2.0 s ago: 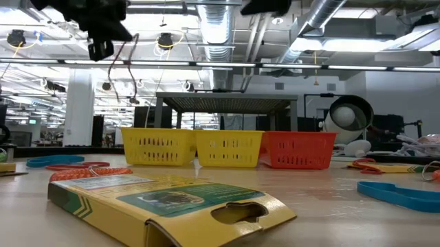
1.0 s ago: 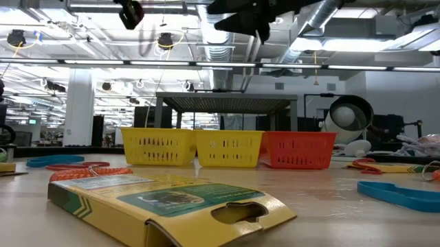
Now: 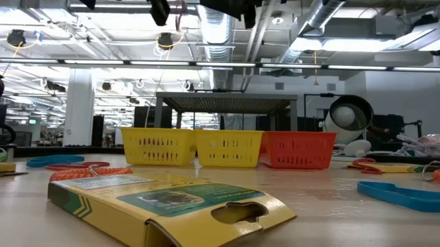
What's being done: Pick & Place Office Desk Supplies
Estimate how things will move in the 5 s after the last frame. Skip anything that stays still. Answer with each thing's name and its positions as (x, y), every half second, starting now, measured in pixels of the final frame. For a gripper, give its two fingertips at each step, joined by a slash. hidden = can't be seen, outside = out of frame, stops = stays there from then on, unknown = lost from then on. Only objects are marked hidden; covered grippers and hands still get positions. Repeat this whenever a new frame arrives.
thin red rubber band: (180, 11) (180, 9) (180, 7) (184, 10) (185, 12) (184, 9) hidden (263, 22) (281, 63) (290, 105) hidden
robot's right gripper: outside/(201, 2) outside outside outside outside outside outside (246, 7)/(246, 7) (277, 59)/(277, 59) (286, 105)/(286, 105) (291, 138)/(291, 138)

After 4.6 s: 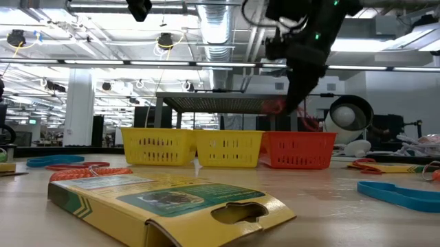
robot's left gripper: outside outside outside outside outside outside outside outside (80, 4)/outside (79, 47)/(34, 14) (74, 102)/(19, 76)
robot's right gripper: (286, 113)/(286, 113) (292, 142)/(292, 142) (293, 144)/(293, 144) (286, 141)/(287, 140) (267, 60)/(268, 68) outside/(283, 2) outside outside/(278, 8) outside/(262, 24) outside/(253, 19) outside/(249, 7)

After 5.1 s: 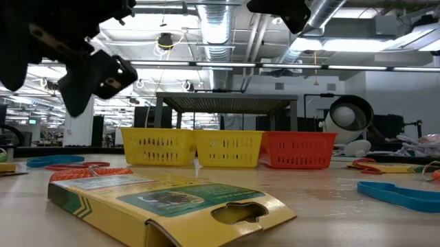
orange coil wristband keychain: (91, 174) (91, 174) (91, 174) (91, 174) (91, 174) (92, 174) (94, 174) (106, 130) (122, 72) hidden hidden
robot's left gripper: (73, 111)/(13, 85) (89, 88)/(23, 55) (76, 156)/outside (74, 186)/outside (72, 189)/(9, 187) (75, 202)/(26, 207) (59, 204)/(53, 205) (75, 168)/(69, 168) (117, 21)/(113, 19) outside outside
robot's right gripper: outside/(249, 7) outside/(249, 8) outside/(251, 6) outside outside outside outside outside outside outside outside

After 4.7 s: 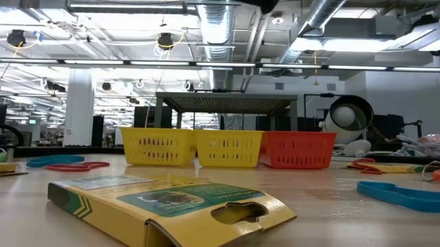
orange coil wristband keychain: hidden hidden hidden hidden hidden hidden hidden (189, 7) (171, 48) (165, 96) (166, 112)
robot's right gripper: outside outside outside outside outside outside outside (188, 4)/(188, 4) (169, 46)/(169, 46) (160, 102)/(161, 102) (167, 109)/(167, 109)

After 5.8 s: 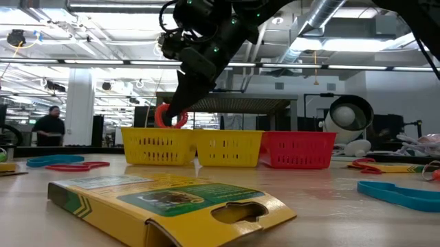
robot's right gripper: (169, 114)/(170, 114) (167, 112)/(167, 113) (163, 108)/(164, 111) (154, 60)/(156, 68) outside outside outside outside (268, 11)/(264, 18) (291, 81)/(281, 81) (282, 67)/(272, 72)

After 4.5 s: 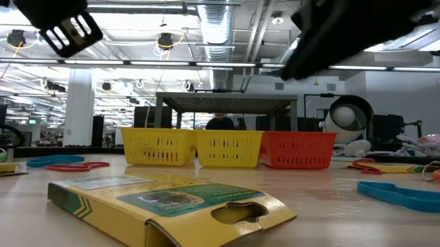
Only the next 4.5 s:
yellow and green crayon box: (169, 207) (169, 207) (169, 207) (169, 207) (186, 209) (188, 181) stops
robot's left gripper: outside outside (119, 89)/(64, 57) (99, 152)/(14, 125) (130, 200)/(76, 188) (162, 169)/(141, 164) (164, 162)/(146, 155) (182, 143)/(167, 127) (178, 140)/(161, 120) (174, 136)/(156, 113)
robot's right gripper: (291, 81)/(281, 81) (282, 67)/(272, 72) (255, 15)/(251, 30) outside outside outside (281, 110)/(275, 105) (258, 193)/(252, 169) (239, 187)/(236, 163) (239, 197)/(234, 172)

